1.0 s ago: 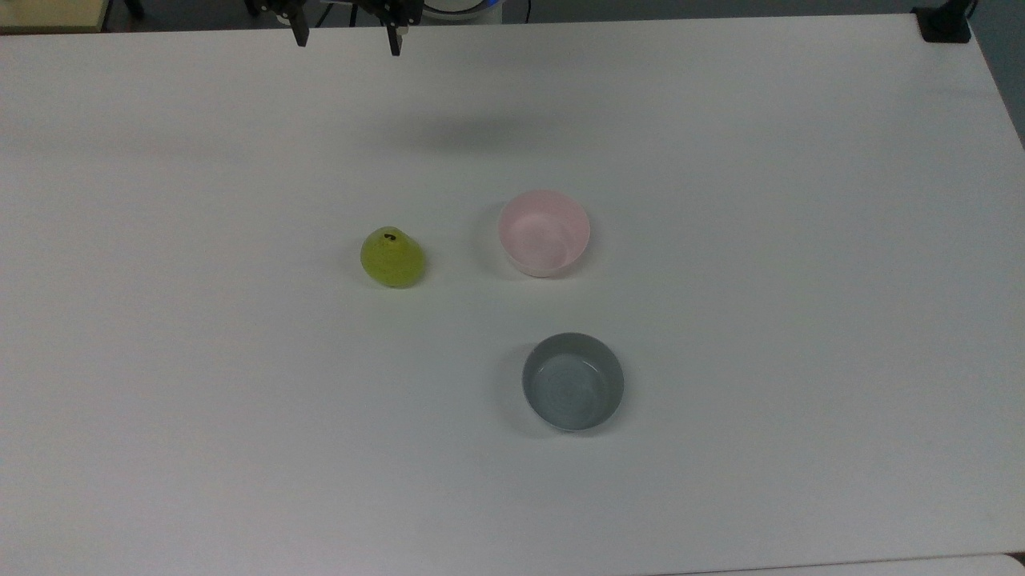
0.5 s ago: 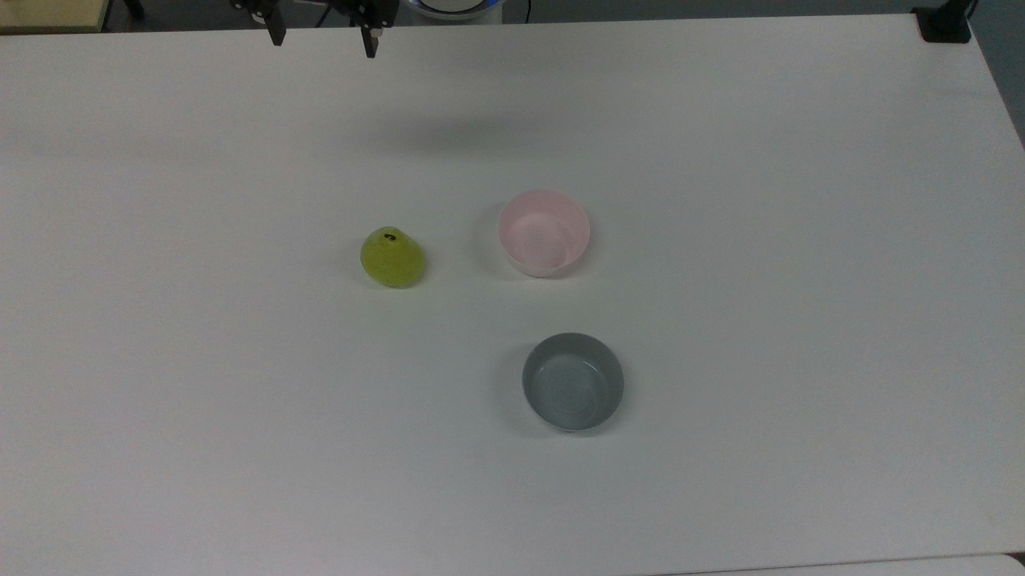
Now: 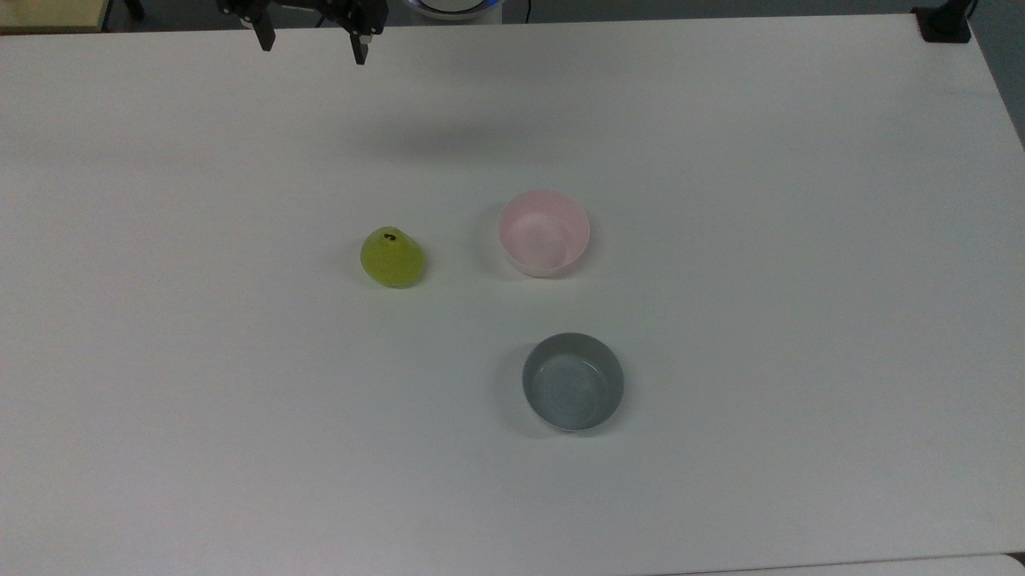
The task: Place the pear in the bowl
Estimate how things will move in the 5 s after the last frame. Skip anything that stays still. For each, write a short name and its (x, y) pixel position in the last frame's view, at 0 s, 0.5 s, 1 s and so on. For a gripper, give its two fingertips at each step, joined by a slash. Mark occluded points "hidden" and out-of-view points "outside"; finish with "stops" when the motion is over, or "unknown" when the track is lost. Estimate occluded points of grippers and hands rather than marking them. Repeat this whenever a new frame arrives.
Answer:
green pear: (392, 258) (392, 258) (392, 258) (392, 258) (392, 258) (392, 258) (392, 258) (390, 253) (371, 216) (379, 171) (495, 179)
black two-finger gripper: (266, 50)/(360, 64) (267, 59)/(361, 73) (280, 94)/(374, 101) (338, 193)/(425, 189) (361, 248)/(441, 240) (354, 260)/(430, 253) (357, 263)/(427, 255) (359, 259)/(421, 252) (337, 221)/(406, 218) (340, 176)/(416, 173) (461, 187)/(532, 177)

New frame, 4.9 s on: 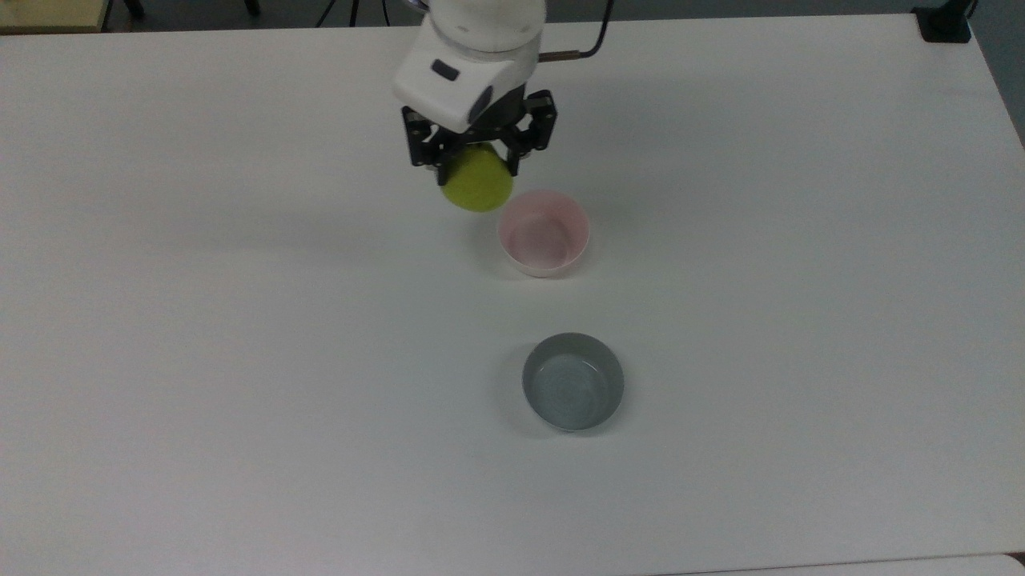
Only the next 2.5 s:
green pear: (476, 176) (558, 187) (566, 219) (559, 236) (554, 241) (553, 242)
black two-finger gripper: (442, 184)/(514, 174) (526, 198)/(592, 184) (538, 227)/(598, 214) (531, 244)/(590, 233) (523, 242)/(591, 231) (480, 189)/(564, 189)

